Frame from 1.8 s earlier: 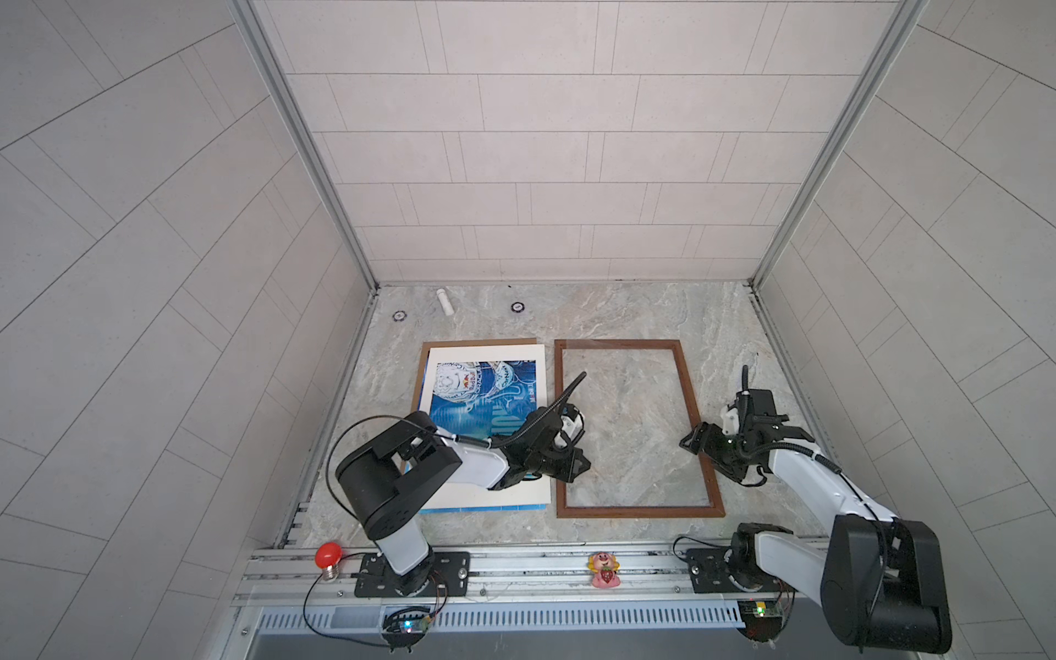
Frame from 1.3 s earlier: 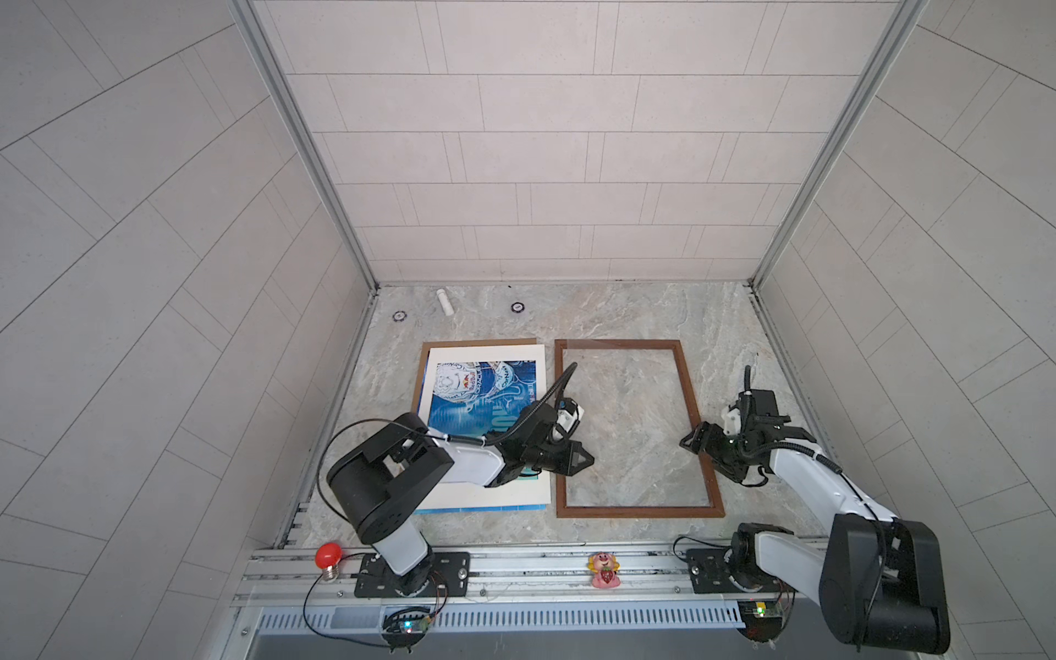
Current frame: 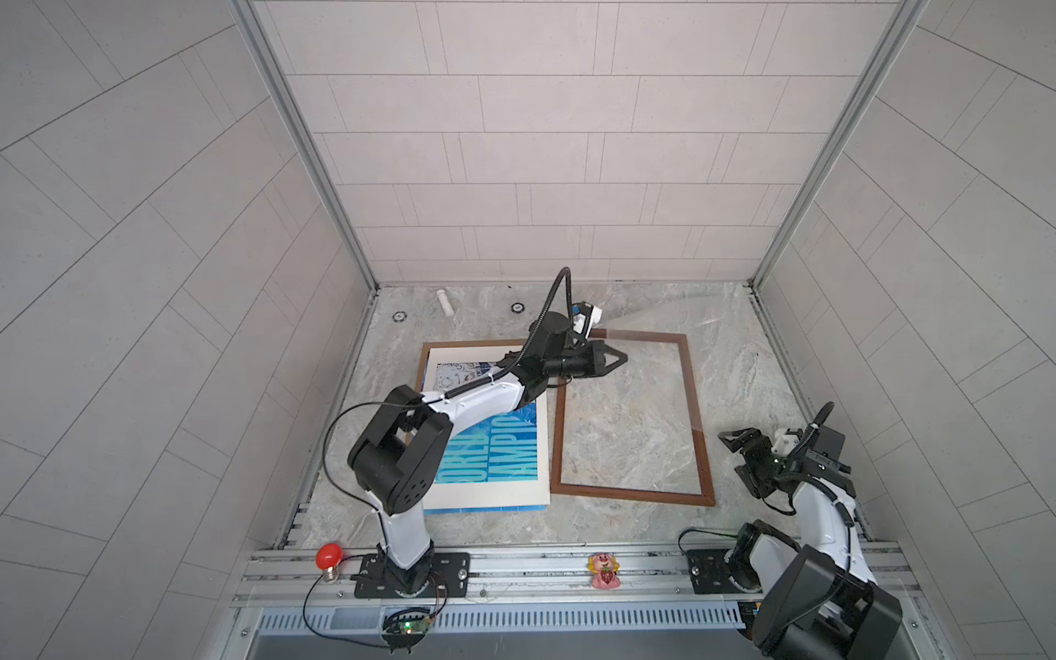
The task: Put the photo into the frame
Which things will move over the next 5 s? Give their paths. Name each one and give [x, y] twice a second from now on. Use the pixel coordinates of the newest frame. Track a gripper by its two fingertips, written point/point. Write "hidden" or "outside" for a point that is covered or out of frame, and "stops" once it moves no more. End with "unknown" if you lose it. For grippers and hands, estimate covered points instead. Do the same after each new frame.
clear plastic pane: [629, 386] [632, 406] [636, 414] [633, 414] stops
left gripper: [627, 356]/[627, 360] [607, 396]/[607, 399] [603, 415]/[603, 418] [598, 413]/[598, 417] [598, 403]/[598, 407] [601, 400]/[601, 404] [597, 414]/[597, 417] [594, 424]/[594, 427] [589, 430]/[589, 433] [581, 438]/[581, 441] [578, 444]/[577, 447]
right gripper: [718, 436]/[736, 470] [713, 438]/[729, 474] [711, 436]/[722, 470] [700, 433]/[715, 464] [691, 431]/[708, 461] [690, 430]/[705, 459] [691, 434]/[700, 452] [688, 446]/[690, 449] [683, 451]/[685, 454] stops

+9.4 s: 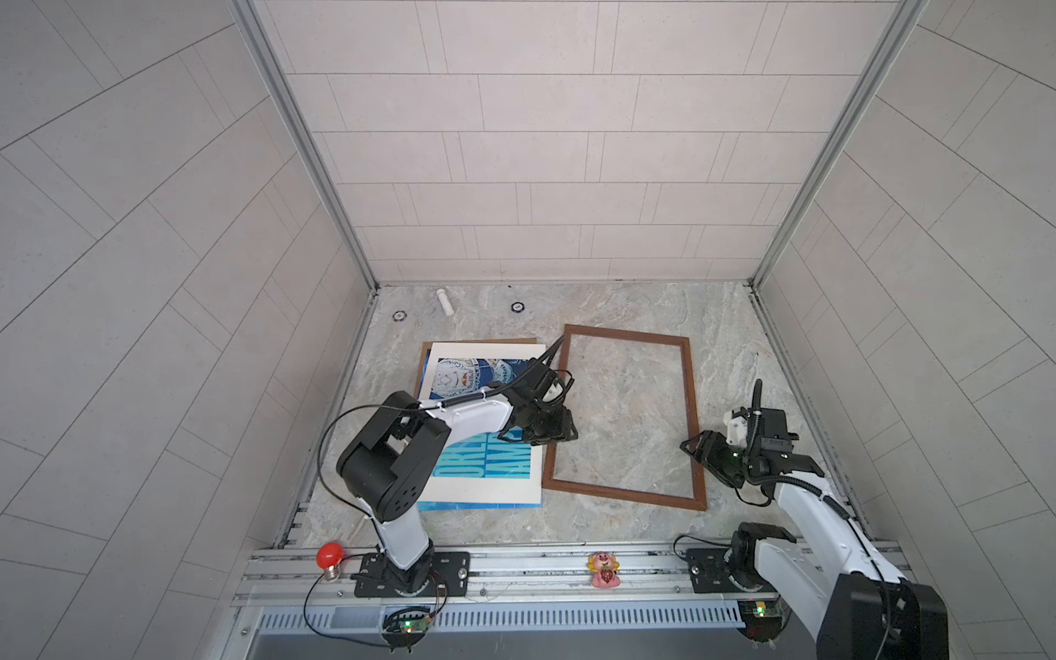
brown wooden picture frame: [625, 413] [625, 413] [626, 412] [629, 411] [642, 410] stops
clear plastic pane: [625, 413] [625, 413] [626, 412] [629, 411] [642, 410] stops
left gripper: [579, 434]/[574, 441] [571, 439]/[566, 445] [563, 444]/[558, 449] [575, 444]/[570, 449] [589, 443]/[583, 448] [580, 425]/[574, 433] [529, 445]/[514, 455] [503, 475]/[486, 486] [500, 487]/[485, 499] [504, 489]/[489, 500] [509, 487]/[496, 499]
right gripper: [680, 446]/[683, 450] [677, 440]/[682, 445] [675, 433]/[682, 440] [677, 419]/[684, 426] [690, 417]/[696, 424] [699, 397]/[706, 410] [629, 433]/[649, 451] [554, 458]/[575, 474] [529, 454]/[545, 468] [525, 445]/[536, 456] [523, 435]/[527, 442]

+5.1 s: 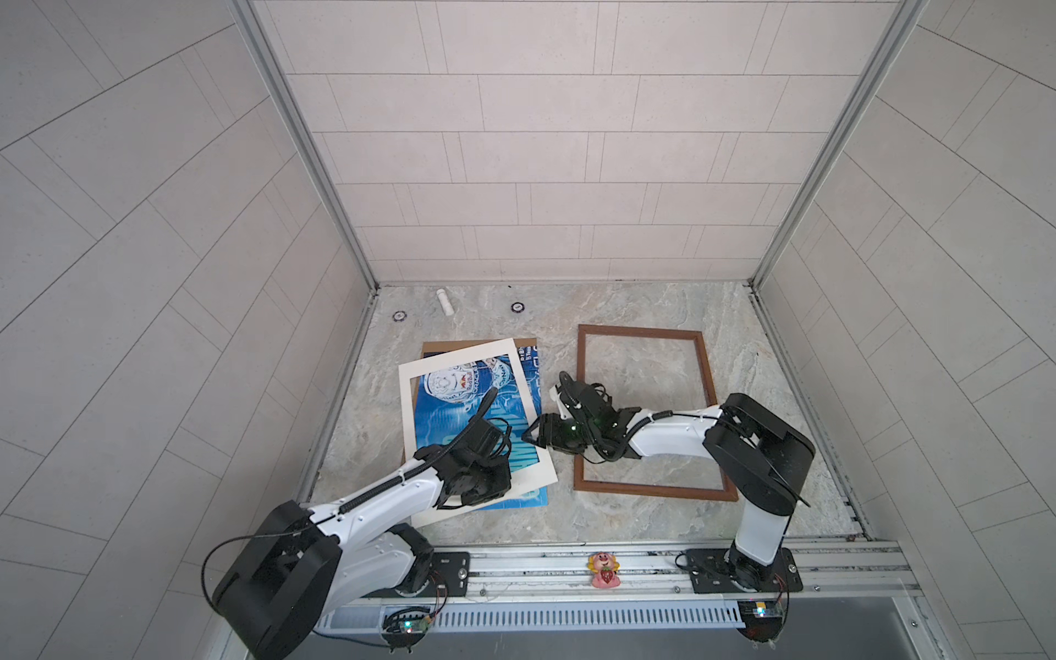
white mat board: [469, 426] [465, 426] [474, 419] [483, 413] [492, 406] [507, 418] [520, 427] [520, 427] [520, 427] [519, 426] [526, 417]
left gripper: [510, 487]/[497, 498] [512, 487]/[498, 498] [514, 466]/[503, 479] [517, 445]/[507, 460] [520, 424]/[512, 441] [533, 426]/[524, 441] [541, 431]/[530, 444] [521, 448]/[509, 460] [502, 465]/[488, 475] stops
right gripper: [523, 434]/[526, 441] [520, 432]/[523, 437] [527, 426]/[530, 431] [534, 419]/[536, 424] [541, 413]/[543, 417] [592, 424]/[604, 437] [627, 432]/[649, 451] [603, 430]/[624, 443] [579, 428]/[599, 435] [571, 425]/[580, 430] [574, 419]/[577, 424]

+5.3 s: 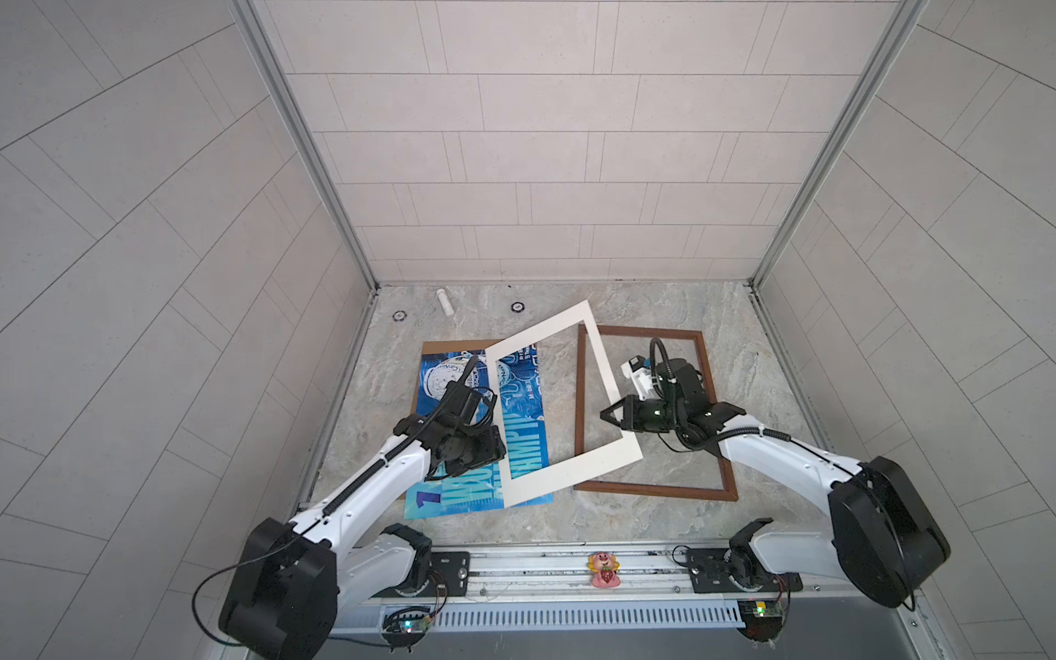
white mat board: [554, 403] [620, 386] [619, 381] [608, 383] [606, 395] [609, 403] [616, 404] [626, 405] [637, 406] [646, 406] [647, 406]
left gripper: [507, 447]/[498, 460] [533, 454]/[510, 470] [556, 442]/[535, 460] [562, 432]/[541, 451] [560, 429]/[557, 434] [559, 427]/[557, 432] [572, 426]/[569, 432] [587, 429]/[583, 435] [601, 434]/[598, 439] [611, 441]/[608, 446] [615, 439]/[612, 444]
right gripper: [601, 413]/[602, 417] [655, 409]/[657, 413] [653, 401]/[655, 404] [644, 396]/[645, 401] [645, 415]/[651, 424] [655, 430]/[680, 454] [682, 429]/[698, 447] [699, 426]/[717, 448] [709, 422]/[737, 453] [705, 417]/[733, 446] [704, 414]/[731, 444]

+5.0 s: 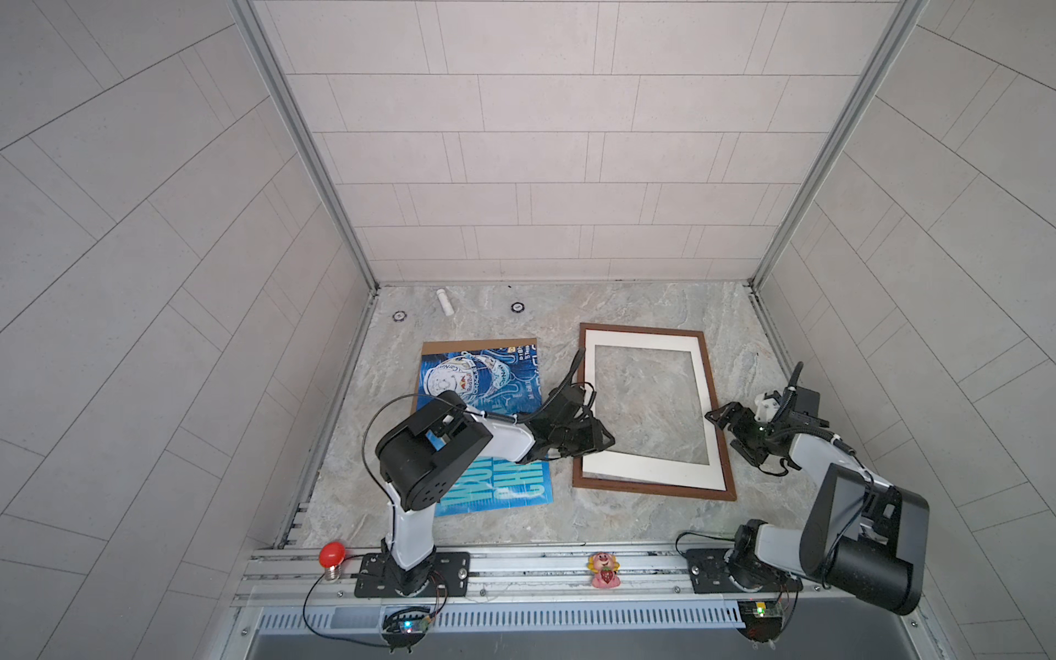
left gripper: [615, 439]/[612, 444] [612, 442]/[606, 452] [607, 447]/[599, 455] [598, 447]/[591, 454] [561, 431]/[551, 440] [514, 432]/[499, 443] [491, 465]/[474, 475] [492, 479]/[474, 490] [495, 489]/[479, 501] [497, 489]/[480, 501] [497, 477]/[480, 488]
right gripper: [705, 414]/[731, 444] [701, 416]/[728, 444] [700, 416]/[724, 446] [696, 418]/[722, 446] [675, 407]/[697, 430] [621, 405]/[641, 423] [541, 427]/[563, 441] [518, 442]/[539, 453] [514, 445]/[536, 455] [521, 460]/[541, 470] [526, 482]/[548, 493]

